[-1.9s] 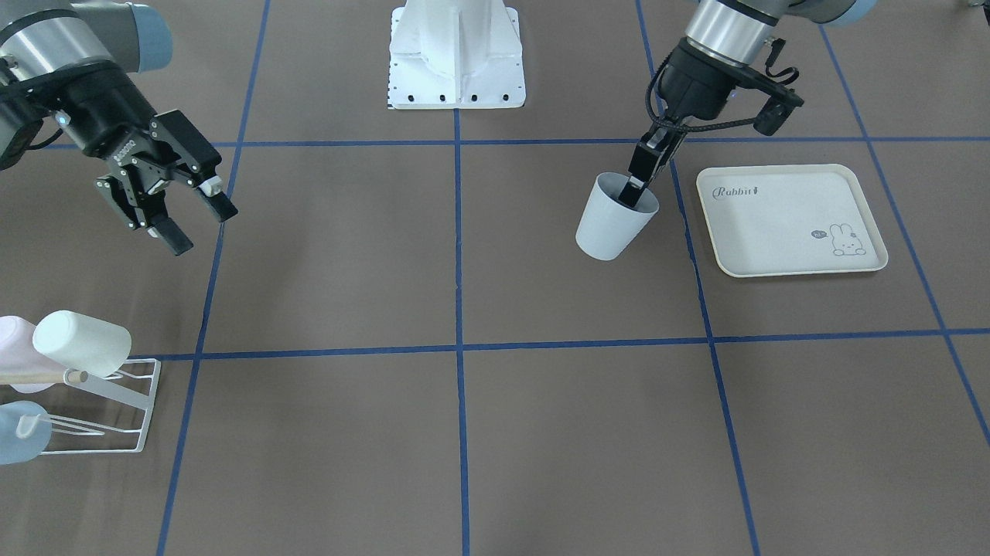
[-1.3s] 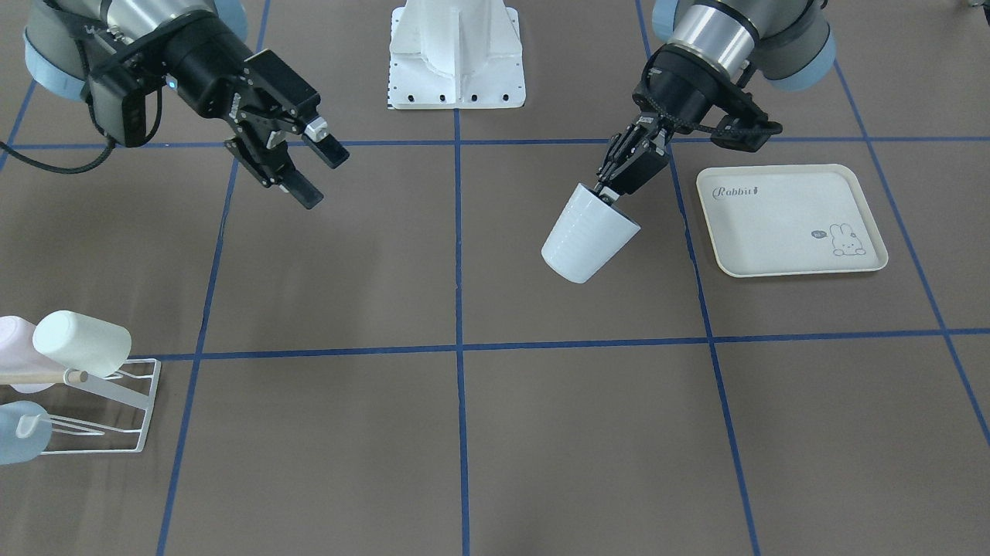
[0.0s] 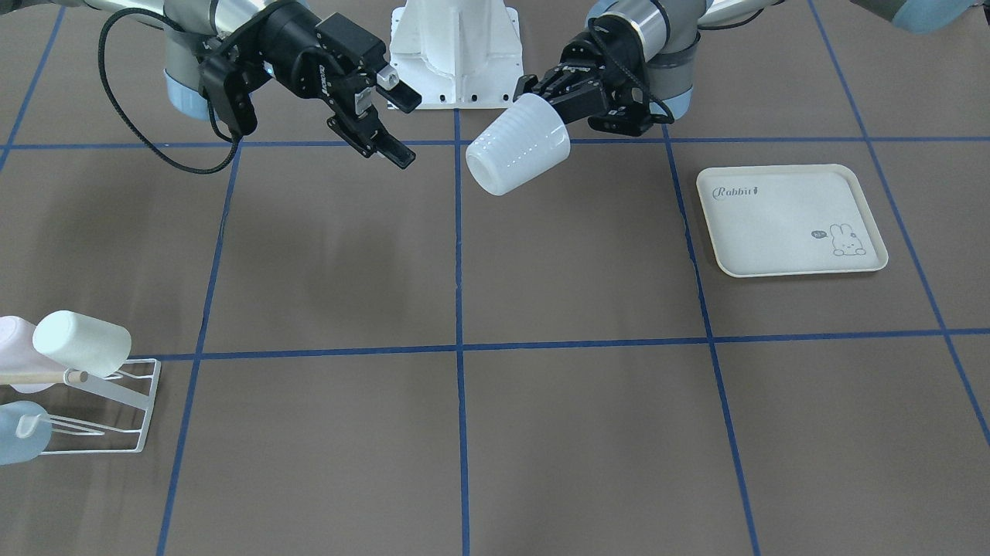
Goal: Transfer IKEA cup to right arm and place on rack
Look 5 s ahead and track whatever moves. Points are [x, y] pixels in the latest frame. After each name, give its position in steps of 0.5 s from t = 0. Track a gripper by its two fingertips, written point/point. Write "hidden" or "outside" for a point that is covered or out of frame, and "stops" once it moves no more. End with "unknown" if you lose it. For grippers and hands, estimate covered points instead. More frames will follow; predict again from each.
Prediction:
pale grey IKEA cup: [518, 145] [481, 129] [461, 120] [455, 117] [451, 114] [453, 112] [452, 112] [434, 121] [318, 219] [185, 335] [111, 379]
robot's left gripper: [503, 138]/[505, 139] [466, 123]/[467, 123] [450, 115]/[451, 115] [445, 113]/[446, 113] [443, 111]/[444, 111] [441, 110]/[443, 110] [434, 105]/[456, 106] [439, 100]/[474, 99] [484, 73]/[520, 61] [544, 80]/[564, 53] [586, 132]/[574, 112]
robot's right gripper: [418, 111]/[412, 163] [431, 117]/[423, 167] [438, 119]/[429, 167] [444, 115]/[434, 163] [447, 112]/[438, 161] [449, 114]/[440, 161] [453, 126]/[446, 159] [433, 134]/[427, 170] [336, 206]/[335, 240] [158, 381]/[140, 394] outside

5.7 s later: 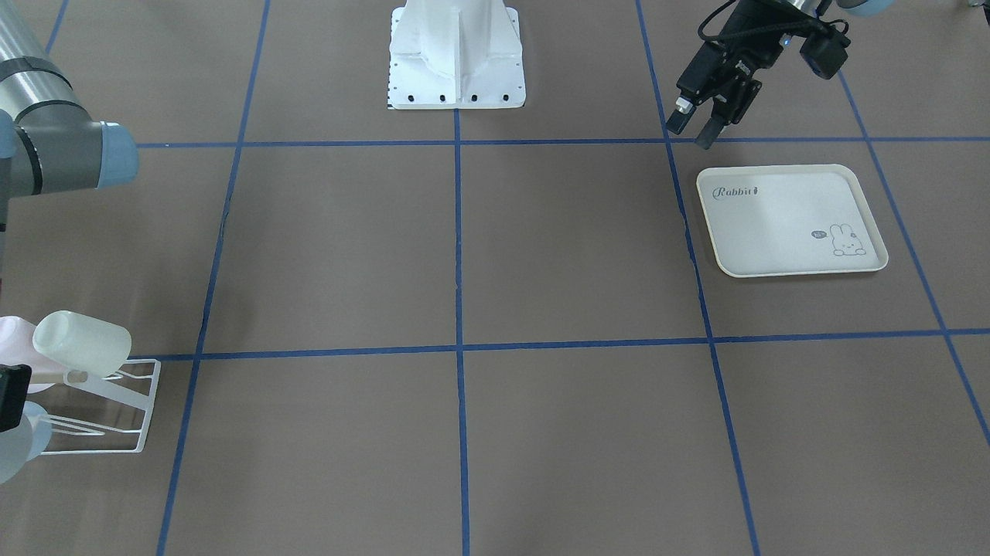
pale grey IKEA cup: [5, 443] [8, 437] [11, 431] [18, 426] [27, 421] [41, 423] [56, 426] stops
robot's left gripper: [700, 146]/[672, 132] [750, 146]/[711, 132] [806, 145]/[758, 129] [811, 145]/[763, 129] [850, 139]/[798, 122] [874, 142]/[821, 129] [900, 144]/[844, 131] [948, 148]/[888, 135] outside/[963, 157] outside outside
robot's right gripper: outside outside outside [9, 448]/outside [25, 440]/outside [47, 431]/outside [16, 442]/outside outside outside outside outside

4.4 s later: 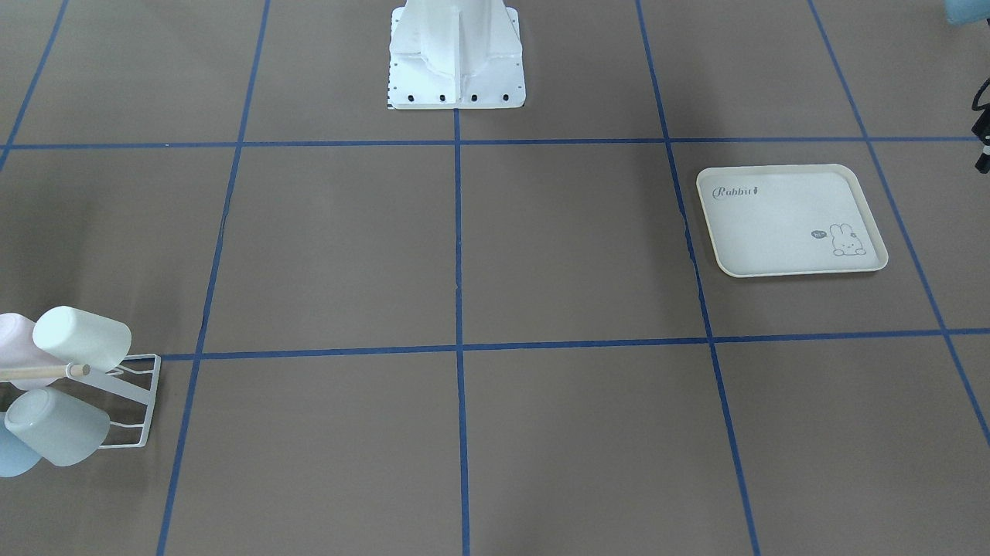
robot's left gripper: outside/[987, 169] outside outside outside outside outside outside outside outside outside outside

